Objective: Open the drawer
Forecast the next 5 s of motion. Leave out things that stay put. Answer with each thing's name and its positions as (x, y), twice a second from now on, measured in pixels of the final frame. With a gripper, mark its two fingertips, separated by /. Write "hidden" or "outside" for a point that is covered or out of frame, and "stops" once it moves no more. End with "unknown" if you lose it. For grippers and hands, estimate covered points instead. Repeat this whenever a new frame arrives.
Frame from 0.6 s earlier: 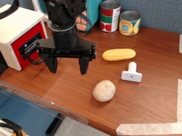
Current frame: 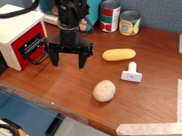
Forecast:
wooden drawer with red front: (14, 41) (14, 41) (14, 41) (14, 41) (14, 41) (15, 41) (21, 43) (27, 45) (37, 49) (42, 50) (45, 50)
black robot gripper: (56, 66)/(81, 68) (50, 61)/(73, 65) (44, 56)/(65, 62) (39, 52)/(58, 59) (37, 55)/(54, 61) (44, 59)/(52, 61) (51, 60)/(60, 62) (59, 62)/(67, 63) (70, 66)/(78, 67) (76, 69)/(85, 70) (79, 67)/(88, 68)

